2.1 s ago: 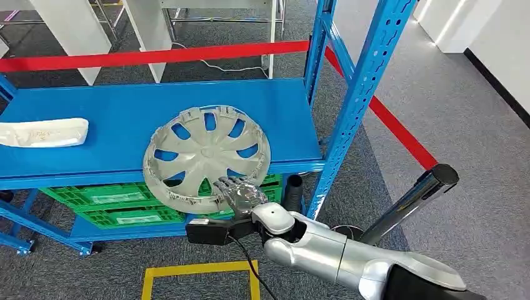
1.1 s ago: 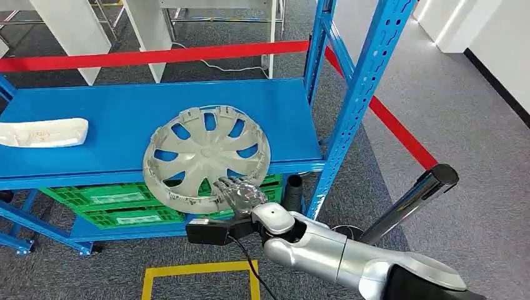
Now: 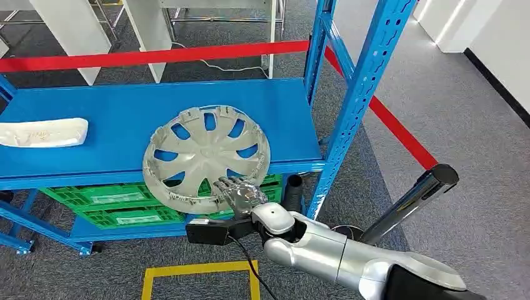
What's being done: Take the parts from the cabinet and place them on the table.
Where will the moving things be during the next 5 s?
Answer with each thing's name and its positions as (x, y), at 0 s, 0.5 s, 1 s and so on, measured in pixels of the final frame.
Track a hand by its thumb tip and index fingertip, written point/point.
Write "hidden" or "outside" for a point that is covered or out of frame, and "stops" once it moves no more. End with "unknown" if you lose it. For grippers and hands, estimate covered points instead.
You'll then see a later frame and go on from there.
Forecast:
right robot hand: (207, 207)/(215, 184) (207, 207)/(215, 184) (207, 207)/(215, 184) (214, 202)/(224, 178) (250, 174)/(268, 145) (286, 147)/(312, 113) (287, 145)/(313, 111) (277, 144)/(302, 109) (248, 152)/(269, 115) (215, 175)/(231, 137) (201, 193)/(216, 153)

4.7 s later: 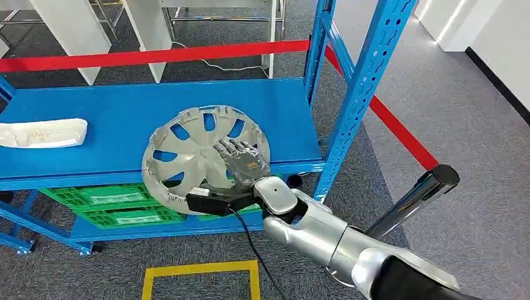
grey plastic hubcap: (208, 159) (208, 159) (208, 159) (208, 159) (217, 156) (232, 152) (248, 143) (261, 126) (214, 93) (173, 100) (173, 111)
right robot hand: (202, 185)/(215, 146) (200, 198)/(217, 157) (199, 202)/(218, 164) (202, 203)/(219, 166) (212, 198)/(223, 173) (225, 190)/(230, 176) (243, 179)/(247, 169) (268, 167)/(274, 153) (269, 172)/(276, 150) (304, 232)/(297, 177) (320, 259)/(305, 189)

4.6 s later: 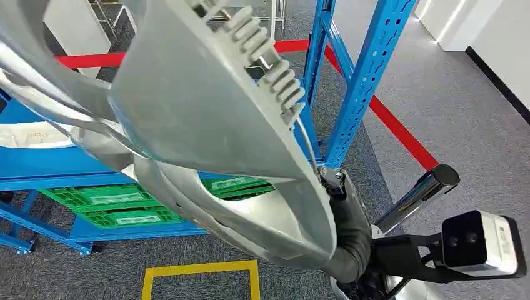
grey plastic hubcap: (166, 104) (174, 112) (176, 114) (174, 108) (175, 103) (183, 99) (188, 99) (186, 98) (190, 99) (195, 95) (209, 95)
right robot hand: (313, 246)/(302, 184) (321, 263)/(305, 190) (321, 267)/(304, 190) (310, 260)/(295, 185) (296, 252)/(284, 179) (297, 250)/(287, 176) (301, 249)/(293, 176) (297, 247)/(290, 174) (301, 247)/(294, 176) (298, 238)/(294, 172) (306, 233)/(304, 171)

